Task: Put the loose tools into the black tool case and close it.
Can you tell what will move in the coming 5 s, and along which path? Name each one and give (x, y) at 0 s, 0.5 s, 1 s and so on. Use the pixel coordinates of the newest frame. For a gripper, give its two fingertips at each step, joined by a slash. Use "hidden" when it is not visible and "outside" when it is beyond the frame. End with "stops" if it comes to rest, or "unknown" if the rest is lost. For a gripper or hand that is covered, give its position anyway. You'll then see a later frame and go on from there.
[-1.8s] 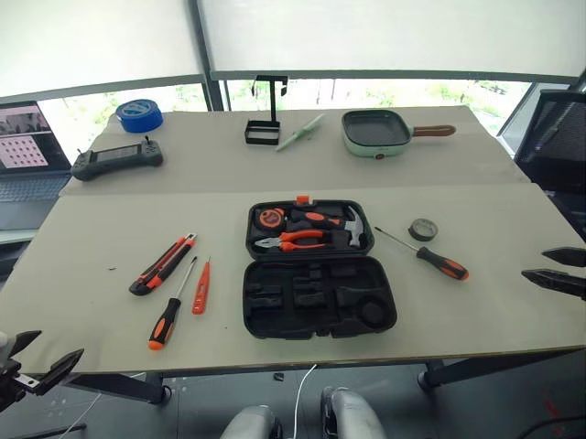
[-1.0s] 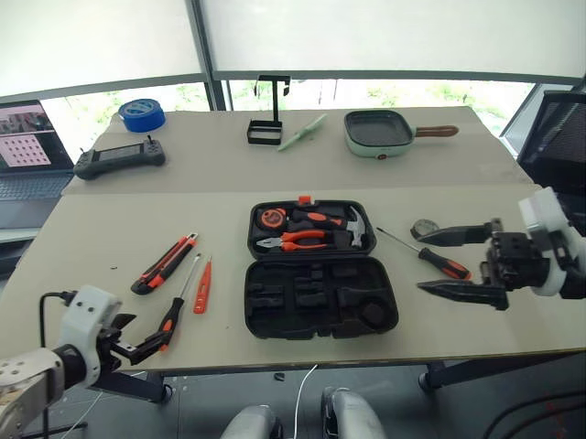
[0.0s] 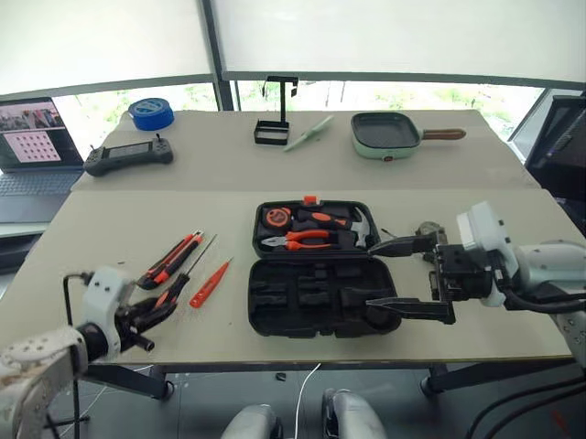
black and orange screwdriver: (181, 279) (260, 267) (300, 265) (306, 265) (307, 263) (308, 266) (308, 265) (305, 265) stops
black and orange screwdriver: (433, 257) (429, 256) (431, 256) (435, 257) (437, 257) (438, 258) (437, 258) (433, 256) (429, 257) (418, 238) (362, 250)
left gripper: (160, 298)/(178, 305) (236, 267)/(245, 281) (273, 259)/(277, 273) (282, 252)/(286, 263) (295, 253)/(296, 261) (301, 258)/(301, 265) (303, 235)/(306, 251) (300, 229)/(301, 264) (296, 228)/(294, 276) (285, 233)/(284, 280) (277, 242)/(277, 288)
right gripper: (367, 252)/(365, 303) (382, 253)/(373, 299) (393, 258)/(381, 301) (396, 264)/(383, 306) (396, 265)/(383, 307) (396, 266)/(383, 308) (440, 271)/(416, 302) (463, 264)/(435, 286) (465, 262)/(442, 277) (446, 248)/(432, 261) (390, 249)/(383, 266)

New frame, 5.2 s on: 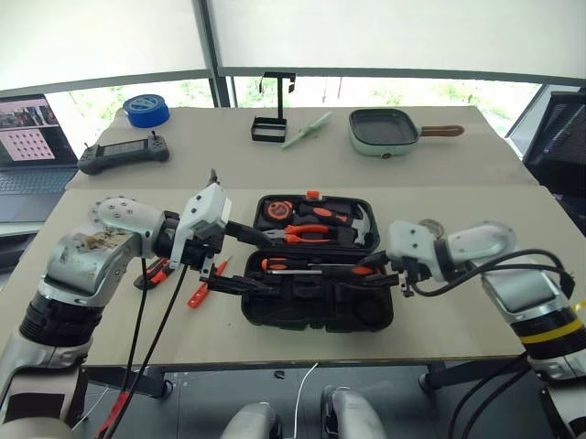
orange voltage tester pen: (207, 284) (203, 286) (203, 287) (202, 288) (201, 288) (203, 286) (210, 284) (208, 284) (228, 277) (291, 280) (285, 283)
left gripper: (275, 244)/(277, 291) (276, 239)/(277, 284) (275, 238)/(276, 283) (275, 237)/(276, 283) (273, 239)/(275, 284) (174, 276)/(193, 307) (174, 278)/(198, 304) (190, 278)/(214, 299) (216, 274)/(224, 285) (274, 267)/(275, 284) (271, 272)/(272, 287)
right gripper: (357, 263)/(353, 282) (353, 264)/(353, 284) (342, 262)/(346, 283) (330, 267)/(333, 280) (318, 270)/(320, 276) (338, 237)/(336, 271) (338, 244)/(336, 292) (333, 248)/(328, 296) (340, 255)/(333, 302) (352, 264)/(342, 311) (353, 265)/(342, 310)

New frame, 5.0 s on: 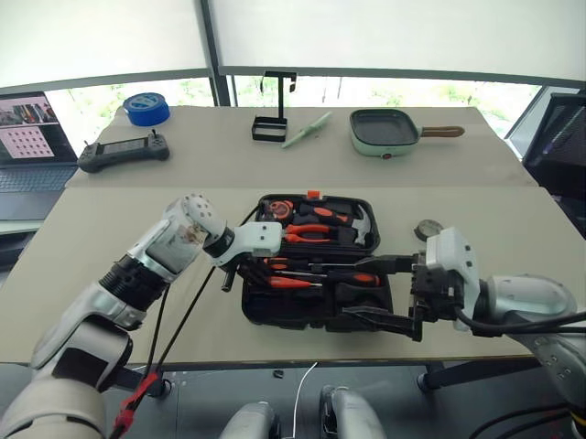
left gripper: (271, 272)/(272, 287) (273, 266)/(264, 297) (287, 243)/(289, 262) (287, 266)/(286, 273) (284, 273)/(284, 278) (285, 273)/(285, 278) (289, 274)/(288, 280) (280, 274)/(279, 281) (205, 263)/(216, 277) (90, 289)/(123, 310) (141, 257)/(164, 279)
right gripper: (353, 265)/(342, 310) (352, 263)/(340, 308) (352, 263)/(339, 307) (354, 263)/(342, 306) (354, 266)/(341, 309) (354, 266)/(342, 308) (354, 268)/(342, 309) (354, 270)/(342, 311) (345, 253)/(335, 297) (328, 253)/(326, 300) (326, 262)/(323, 309)

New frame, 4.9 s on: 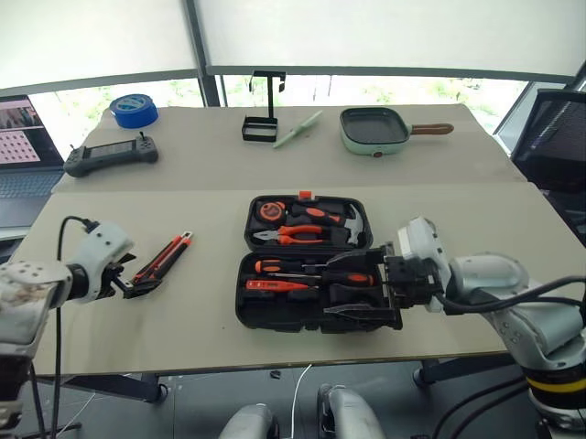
orange and black utility knife: (161, 262) (174, 258) (233, 244) (276, 285) (301, 309) (301, 309) (301, 309) (300, 309) (299, 308) stops
left gripper: (136, 257)/(162, 282) (166, 251)/(182, 268) (225, 239)/(231, 258) (262, 273)/(263, 296) (291, 289)/(286, 325) (293, 284)/(287, 309) (287, 298)/(285, 305) (287, 262)/(286, 284) (287, 225)/(287, 262) (290, 224)/(290, 268) (293, 227)/(293, 273)
right gripper: (326, 262)/(323, 310) (332, 261)/(325, 309) (352, 272)/(344, 319) (363, 275)/(350, 321) (368, 276)/(352, 321) (366, 273)/(351, 318) (366, 274)/(351, 319) (405, 269)/(384, 306) (444, 264)/(417, 294) (440, 228)/(417, 246) (428, 218)/(413, 234)

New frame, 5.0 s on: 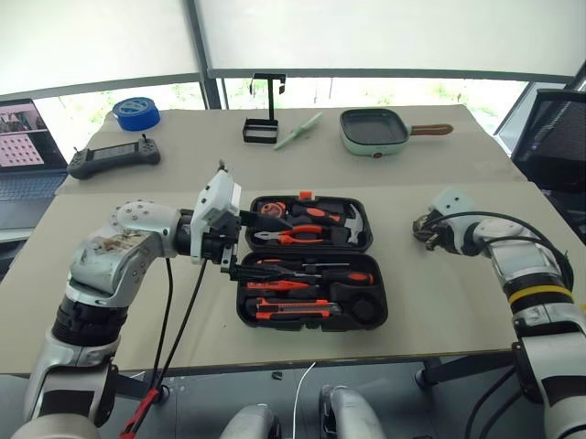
black and orange screwdriver: (298, 264) (298, 264) (303, 264) (303, 264) (303, 264) (304, 268) (307, 278) (311, 288) stops
black and orange screwdriver: (326, 276) (327, 276) (332, 275) (332, 275) (332, 275) (334, 280) (337, 291) (341, 302) stops
orange voltage tester pen: (279, 285) (279, 285) (285, 283) (285, 283) (285, 283) (285, 287) (287, 297) (290, 308) (292, 312) stops
orange and black utility knife: (294, 309) (294, 309) (299, 307) (299, 308) (299, 308) (299, 313) (302, 325) (304, 337) (307, 342) stops
black electrical tape roll: (426, 227) (423, 224) (371, 294) (370, 300) (370, 305) (372, 314) (377, 327) (383, 340) stops
black tool case: (311, 265) (311, 265) (317, 264) (317, 264) (317, 264) (318, 269) (321, 279) (324, 290) stops
left gripper: (293, 227)/(293, 273) (290, 233)/(292, 280) (286, 267)/(277, 316) (283, 262)/(276, 310) (280, 256)/(274, 304) (264, 257)/(272, 295) (258, 278)/(262, 301) (251, 299)/(252, 307) (224, 273)/(228, 288) (257, 249)/(258, 257) (264, 237)/(264, 243)
right gripper: (428, 218)/(413, 234) (426, 215)/(409, 230) (375, 295)/(363, 313) (372, 290)/(370, 319) (370, 284)/(376, 325) (387, 272)/(387, 304) (393, 291)/(393, 311) (400, 310)/(400, 319) (428, 289)/(421, 304) (390, 250)/(388, 258) (379, 241)/(379, 246)

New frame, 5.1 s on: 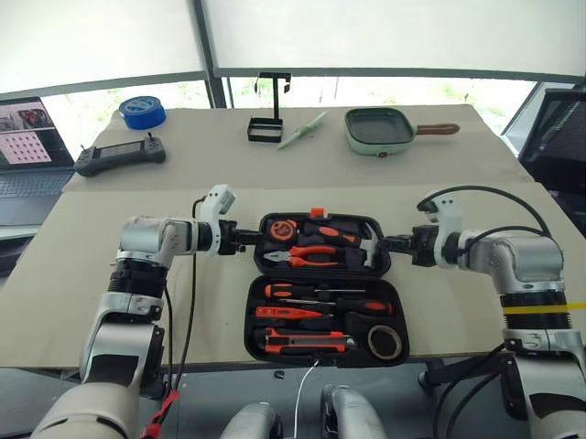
black and orange screwdriver: (310, 291) (311, 283) (315, 252) (315, 252) hidden hidden hidden hidden hidden hidden hidden
black and orange screwdriver: (341, 305) (341, 296) (343, 262) (342, 261) hidden hidden hidden hidden hidden hidden hidden
orange voltage tester pen: (290, 313) (292, 305) (300, 271) (300, 269) hidden hidden hidden hidden hidden hidden hidden
orange and black utility knife: (306, 341) (307, 332) (314, 294) (315, 291) hidden hidden hidden hidden hidden hidden hidden
black electrical tape roll: (385, 342) (384, 332) (384, 290) (384, 286) hidden hidden hidden hidden hidden hidden hidden
black tool case: (325, 292) (326, 281) (330, 237) (332, 242) (330, 266) (334, 275) (335, 273) stops
left gripper: (264, 235)/(264, 241) (262, 226)/(262, 232) (262, 197)/(264, 203) (253, 213)/(256, 222) (209, 252)/(218, 268) (220, 248)/(226, 261) (263, 263)/(263, 269) (299, 230)/(299, 235) (326, 249)/(325, 255) (330, 256)/(328, 262) (334, 262)/(331, 269)
right gripper: (379, 241)/(379, 246) (385, 230)/(385, 236) (394, 197)/(394, 205) (401, 218)/(398, 228) (402, 296)/(396, 318) (390, 321)/(386, 336) (385, 285)/(384, 291) (398, 296)/(398, 300) (372, 307)/(371, 312) (367, 305)/(367, 310) (363, 304)/(363, 308)

